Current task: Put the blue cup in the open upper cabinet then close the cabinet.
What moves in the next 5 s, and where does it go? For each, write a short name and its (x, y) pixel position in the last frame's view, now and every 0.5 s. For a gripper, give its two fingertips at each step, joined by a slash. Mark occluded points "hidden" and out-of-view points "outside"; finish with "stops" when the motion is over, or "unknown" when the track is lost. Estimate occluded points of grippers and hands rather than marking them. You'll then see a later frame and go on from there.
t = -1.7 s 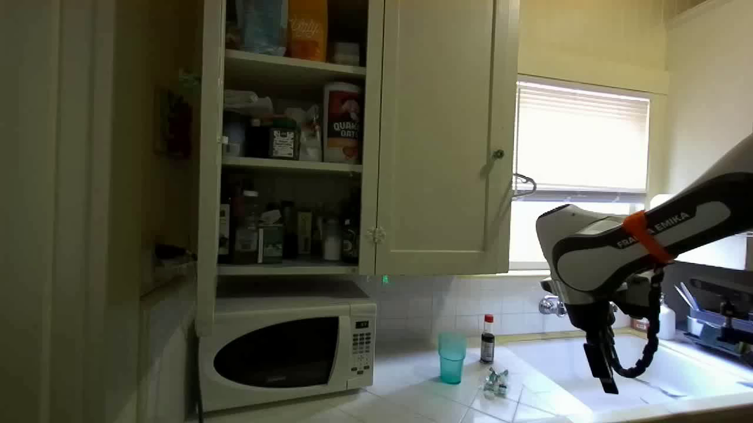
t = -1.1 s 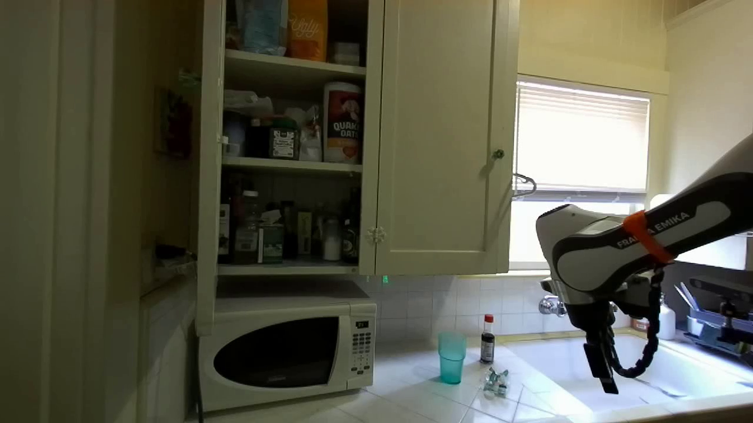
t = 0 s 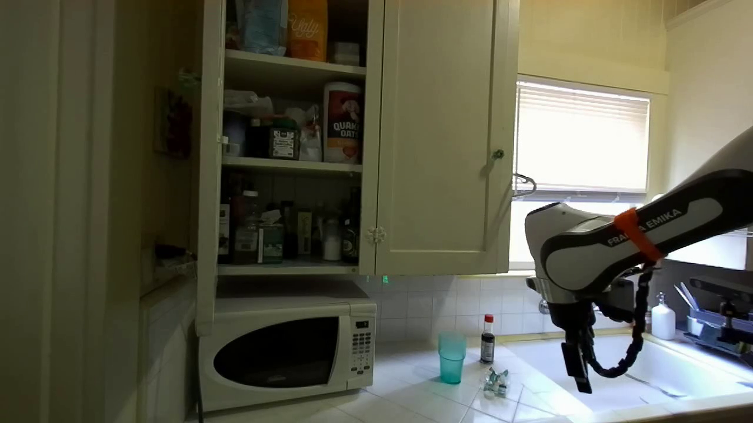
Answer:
gripper: (591, 363)/(586, 390) (538, 348)/(529, 377) (518, 330)/(511, 363) (514, 329)/(500, 357) (480, 300)/(464, 323) (442, 282)/(431, 308) (419, 274)/(412, 303) (427, 279)/(419, 307) (458, 310)/(445, 334) (482, 345)/(461, 363) (489, 350)/(464, 365)

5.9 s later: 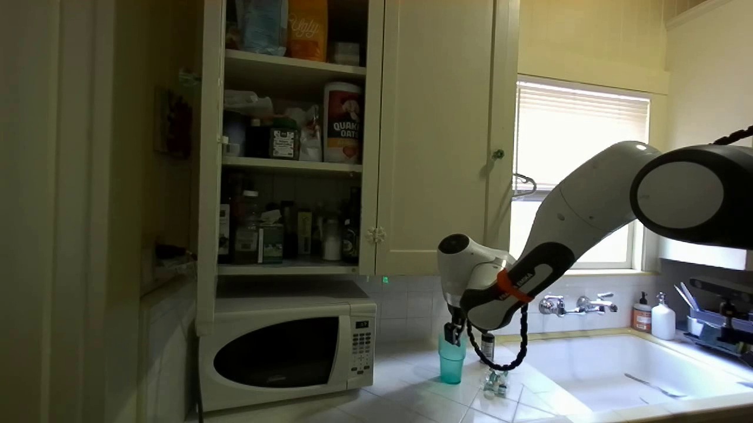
gripper: (473, 320)/(458, 343) (460, 325)/(454, 352) (466, 325)/(460, 352) (470, 344)/(457, 365) (488, 358)/(465, 371) (483, 356)/(458, 365) (483, 368)/(455, 367) (480, 356)/(453, 357) (466, 364)/(439, 370) (470, 366)/(443, 370) (469, 354)/(443, 360)

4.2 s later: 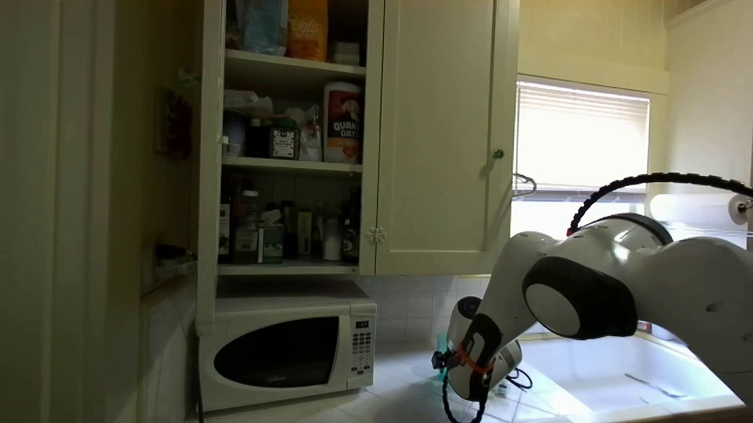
translucent blue plastic cup: (452, 358) (452, 358) (449, 356) (447, 353) (444, 351) (444, 350) (439, 358) (459, 358) (448, 340) (428, 318) (413, 302)
gripper: (468, 366)/(441, 370) (470, 362)/(443, 367) (466, 355)/(441, 362) (460, 358)/(435, 366) (459, 356)/(435, 362) (457, 356)/(437, 360) (450, 362)/(431, 370) (469, 366)/(450, 377) (473, 338)/(455, 352) (434, 315)/(420, 333) (428, 309)/(414, 327)

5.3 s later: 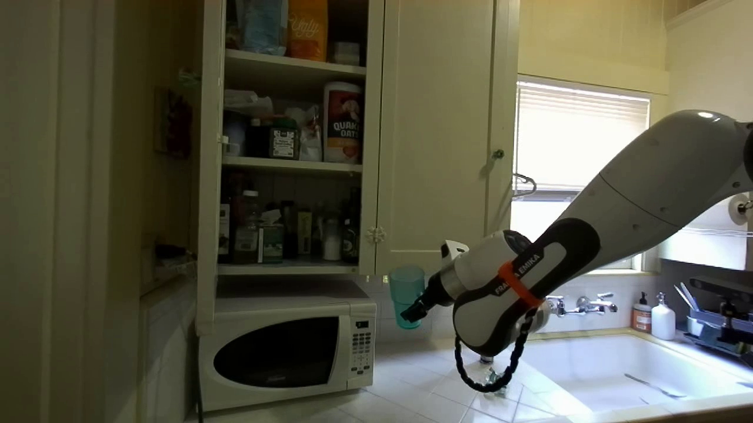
translucent blue plastic cup: (407, 296) (349, 250) (337, 216) (343, 222) (338, 226) (334, 231) (332, 232) (330, 232) stops
gripper: (418, 300)/(404, 318) (360, 258)/(340, 272) (346, 225)/(324, 232) (355, 231)/(332, 236) (353, 235)/(329, 240) (353, 237)/(328, 243) (340, 241)/(315, 245) (344, 232)/(320, 234) (343, 234)/(319, 238) (343, 238)/(320, 243) (338, 239)/(314, 243)

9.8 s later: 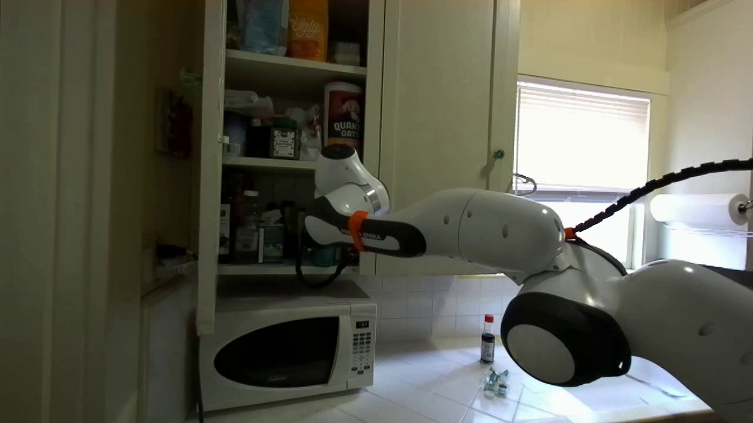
gripper: (345, 247)/(316, 253) (347, 248)/(317, 254) (333, 230)/(303, 234) (324, 211)/(294, 210) (333, 189)/(303, 189) (348, 190)/(317, 192) (360, 209)/(328, 210) (372, 250)/(336, 248) (397, 315)/(362, 321) (404, 321)/(369, 328) (338, 322)/(293, 334)

